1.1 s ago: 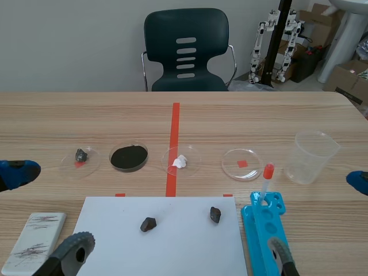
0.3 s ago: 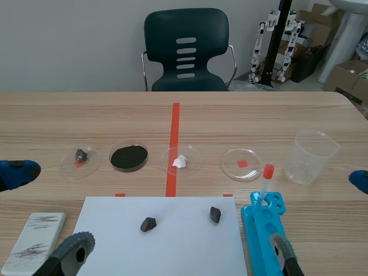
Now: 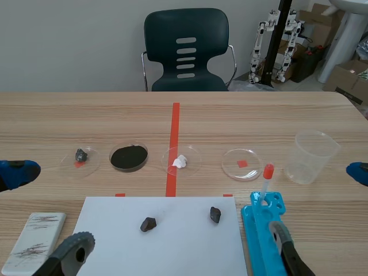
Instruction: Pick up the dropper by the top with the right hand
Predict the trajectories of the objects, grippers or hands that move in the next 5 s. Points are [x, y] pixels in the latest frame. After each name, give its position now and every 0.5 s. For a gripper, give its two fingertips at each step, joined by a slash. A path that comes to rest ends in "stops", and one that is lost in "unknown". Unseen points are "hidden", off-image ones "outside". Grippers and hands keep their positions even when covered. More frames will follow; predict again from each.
right gripper: [347, 169]/[273, 225] [340, 161]/[278, 205] [313, 152]/[263, 191] [291, 150]/[251, 183] [279, 155]/[247, 181] [273, 162]/[254, 179] [270, 170]/[258, 179] [267, 171]/[256, 182] [268, 172]/[256, 183] [267, 174]/[258, 182] [266, 176]/[260, 180]

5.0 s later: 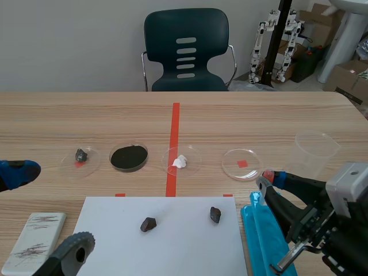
plastic dropper with red top: [265, 189] [279, 183] [294, 177] [309, 186] [316, 217] [321, 216] stops
right gripper: [266, 176]/[260, 180] [282, 167]/[276, 172] [298, 158]/[292, 165] [313, 164]/[307, 172] [320, 192]/[314, 202] [326, 191]/[320, 200] [328, 189]/[323, 197] [328, 189]/[322, 197] stops

